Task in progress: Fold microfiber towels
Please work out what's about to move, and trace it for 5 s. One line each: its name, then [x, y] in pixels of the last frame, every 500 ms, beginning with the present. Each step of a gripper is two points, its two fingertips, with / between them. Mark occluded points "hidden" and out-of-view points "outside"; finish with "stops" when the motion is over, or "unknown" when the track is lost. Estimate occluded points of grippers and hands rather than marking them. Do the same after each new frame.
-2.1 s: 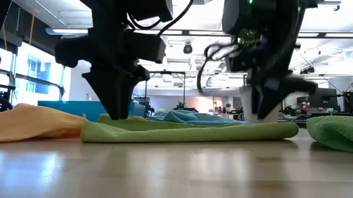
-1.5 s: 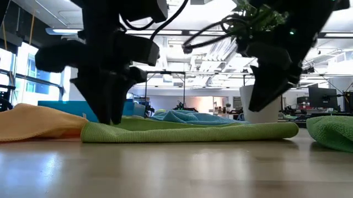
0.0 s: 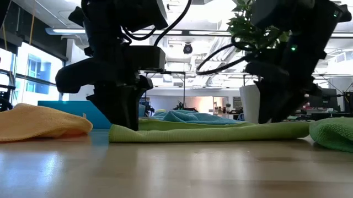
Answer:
light green microfiber towel: [208, 131] [210, 131] [210, 131] [211, 131] [211, 131] [216, 131] [273, 129] [292, 118] [265, 118] [238, 117] [232, 123]
robot's left gripper: [137, 130]/[131, 133] [138, 130]/[133, 133] [138, 130]/[133, 132] [138, 130]/[133, 132] [138, 129]/[133, 132] [149, 120]/[145, 122] [157, 107]/[153, 109] [149, 109]/[145, 111] [132, 113]/[126, 115] [119, 114]/[112, 116] [116, 114]/[108, 116]
robot's right gripper: [261, 124]/[273, 126] [265, 132]/[278, 134] [263, 132]/[275, 134] [270, 131]/[283, 131] [269, 139]/[280, 139] [280, 140]/[281, 140] outside [307, 102]/[307, 102] [236, 98]/[236, 98] [210, 90]/[210, 90] [201, 98]/[207, 101]

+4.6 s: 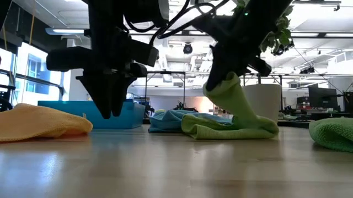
light green microfiber towel: [233, 117] [232, 125] [232, 128] stops
robot's left gripper: [118, 114]/[110, 116] [116, 114]/[108, 116] [120, 114]/[113, 116] [142, 111]/[137, 113] [153, 110]/[150, 111] [172, 105]/[171, 104] [187, 97]/[187, 93] stops
robot's right gripper: [207, 90]/[207, 90] [199, 93]/[206, 97] [238, 64]/[241, 67] [259, 41]/[263, 39] [278, 82]/[281, 84] [282, 76]/[282, 81] [278, 41]/[273, 48] [271, 44]/[266, 51] [269, 36]/[265, 43] [269, 41]/[265, 47] [265, 34]/[265, 40]

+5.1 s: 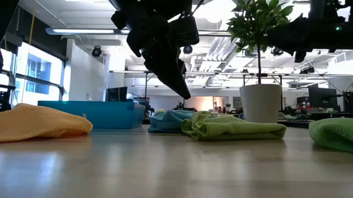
light green microfiber towel: [232, 128] [232, 128] [232, 128] [231, 128] [230, 129] [230, 128] [232, 128] [232, 127] [209, 106] [175, 79] [157, 78]
robot's left gripper: [187, 96]/[186, 94] [187, 96]/[185, 94] [188, 99]/[180, 101] [203, 119]/[194, 126] [196, 123]/[186, 132] [191, 120]/[176, 130] [198, 129]/[184, 139] [201, 127]/[200, 127] [190, 85]/[190, 85] [161, 56]/[161, 56] [163, 59]/[163, 58]
robot's right gripper: [265, 33]/[265, 39] [263, 53]/[263, 58] [264, 64]/[264, 69] [264, 66]/[265, 71] [264, 68]/[265, 73] [264, 68]/[265, 73] [264, 68]/[265, 73] [264, 68]/[265, 73] [264, 69]/[265, 73] [265, 73]/[266, 77] [265, 74]/[266, 78]

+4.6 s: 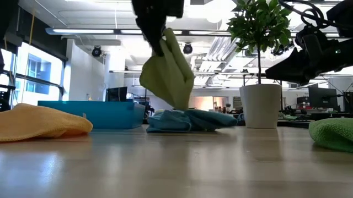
light green microfiber towel: [168, 73] [154, 79] [140, 85] [124, 92] [106, 98] [98, 102] hidden hidden hidden hidden hidden
robot's left gripper: [160, 56]/[160, 56] [159, 63]/[159, 63] [137, 79]/[137, 79] [115, 76]/[115, 76] [95, 93]/[95, 93] [92, 94]/[93, 95] [101, 85]/[104, 85] [155, 64]/[154, 62] [173, 102]/[169, 104] [161, 116]/[157, 119] [163, 116]/[162, 116]

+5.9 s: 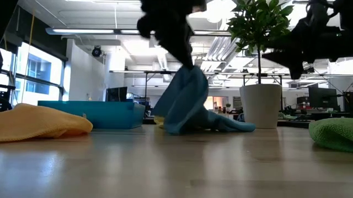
blue microfiber towel: [191, 106] [197, 88] [187, 82] [178, 76] [180, 74] [182, 72] [184, 70] [186, 83] [220, 99] [229, 103] [234, 109]
robot's left gripper: [191, 67]/[191, 67] [202, 27]/[202, 27] [193, 13]/[193, 13] [187, 10]/[187, 10] [192, 6]/[192, 6] [191, 8]/[191, 8] [196, 4]/[196, 4] [195, 27]/[195, 27] [207, 60]/[207, 59] [208, 72]/[204, 71] [191, 85]/[187, 86]
robot's right gripper: [263, 46]/[261, 55] [261, 16]/[257, 26] [235, 8]/[232, 18] [217, 13]/[215, 20] [210, 34]/[208, 38] [217, 55]/[214, 58] [215, 55]/[215, 55] [225, 54]/[225, 54] [258, 68]/[258, 68] [270, 72]/[270, 72] [304, 87]/[304, 87]

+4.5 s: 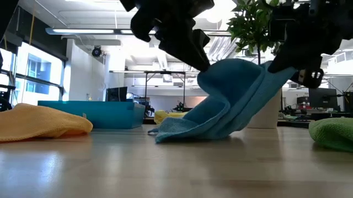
blue microfiber towel: [229, 103] [234, 109] [240, 114] [238, 120] [236, 122] [233, 121] [224, 109] [211, 89] [205, 79] [199, 75] [199, 73]
robot's left gripper: [208, 72]/[204, 71] [191, 85]/[187, 86] [218, 90]/[218, 89] [215, 109]/[216, 110] [235, 125]/[239, 127] [229, 140]/[231, 143] [196, 132]/[196, 132] [179, 48]/[179, 48] [175, 15]/[175, 15] [167, 14]/[167, 14] [162, 19]/[162, 19]
robot's right gripper: [270, 72]/[270, 72] [304, 87]/[304, 87] [288, 84]/[288, 84] [263, 92]/[263, 92] [259, 107]/[259, 107] [253, 102]/[253, 102] [265, 100]/[265, 100] [258, 49]/[258, 49] [251, 19]/[251, 19] [248, 15]/[248, 15] [248, 22]/[248, 22]

